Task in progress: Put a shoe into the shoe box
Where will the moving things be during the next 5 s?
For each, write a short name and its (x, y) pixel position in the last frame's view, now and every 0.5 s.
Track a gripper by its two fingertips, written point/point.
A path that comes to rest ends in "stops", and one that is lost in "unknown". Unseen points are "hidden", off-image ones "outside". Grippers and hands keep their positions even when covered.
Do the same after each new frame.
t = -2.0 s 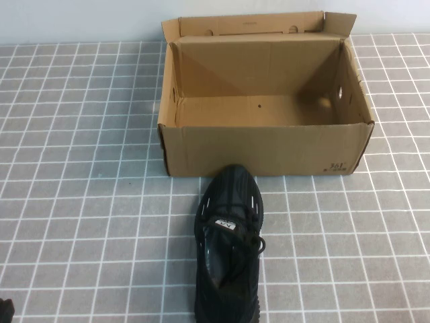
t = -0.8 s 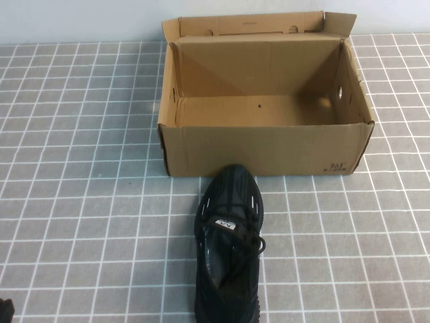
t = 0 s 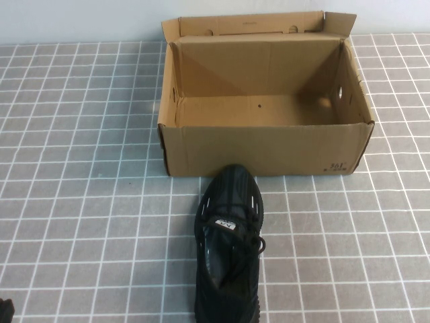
black sneaker: (228, 246) (228, 246) (228, 246) (228, 246) (237, 239) (248, 231) (259, 222) (256, 217) (251, 213) (234, 163) (200, 106)
robot's left gripper: (3, 307)/(3, 307) (3, 307)/(3, 307) (3, 307)/(3, 307) (3, 307)/(3, 307) (3, 307)/(3, 307) (3, 307)/(3, 307) (3, 307)/(3, 307) (3, 307)/(3, 307) outside outside (78, 125)/(78, 125)
robot's right gripper: outside (366, 206)/(366, 206) (239, 262)/(243, 249) (210, 242)/(217, 207) (218, 236)/(222, 208) (230, 220)/(230, 219) (257, 169)/(257, 167) (261, 150)/(261, 149) (259, 148)/(259, 146) (254, 101)/(255, 100) (225, 44)/(225, 44)

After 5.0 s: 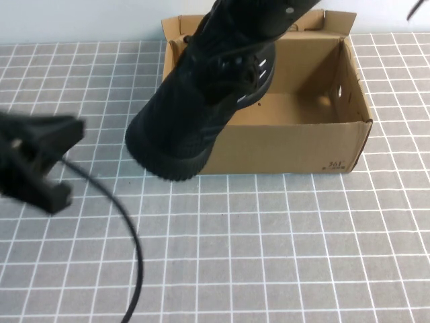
black sneaker: (200, 106) (242, 88) (249, 86) (243, 86) (257, 75) (239, 87) (236, 75) (254, 44) (262, 51) (258, 74) (255, 92)
robot's left gripper: (78, 125)/(78, 125) (196, 86)/(196, 86) (194, 58)/(233, 102) (209, 50)/(247, 89) (216, 60)/(239, 82) (216, 63)/(222, 70) (205, 48)/(207, 51) (221, 4)/(223, 6) (236, 25)/(238, 28) (235, 64)/(236, 66) (234, 61)/(236, 62)
robot's right gripper: (225, 44)/(225, 44) (267, 41)/(267, 40) (266, 42)/(267, 41) (263, 43)/(264, 42) (263, 41)/(264, 40) (257, 40)/(259, 40) (246, 34)/(270, 25) (348, 34)/(350, 34) outside outside outside

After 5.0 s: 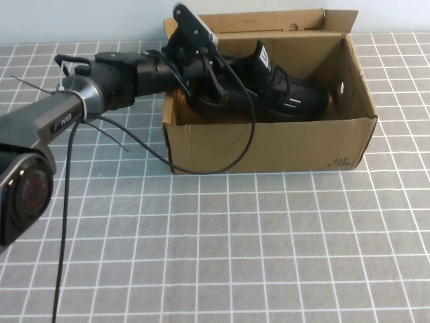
black sneaker: (255, 92) (256, 94) (254, 99) (254, 99) (254, 99) (254, 99) (254, 99) (257, 92) (260, 84) (261, 82) (261, 94)
robot's left gripper: (234, 61)/(236, 62) (226, 55)/(237, 65) (224, 15)/(249, 19) (241, 56)/(267, 55) (235, 72)/(261, 71) (235, 72)/(250, 71) (247, 66)/(247, 66) (258, 49)/(258, 49) (260, 41)/(260, 41) (262, 39)/(262, 39) (264, 38)/(284, 39)

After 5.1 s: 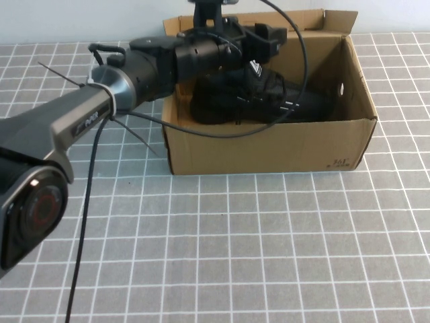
robot's left gripper: (263, 32)/(284, 35) (270, 16)/(273, 18) outside (22, 61)/(22, 61) outside (61, 301)/(61, 301) (63, 307)/(63, 307) (64, 310)/(64, 310) stops

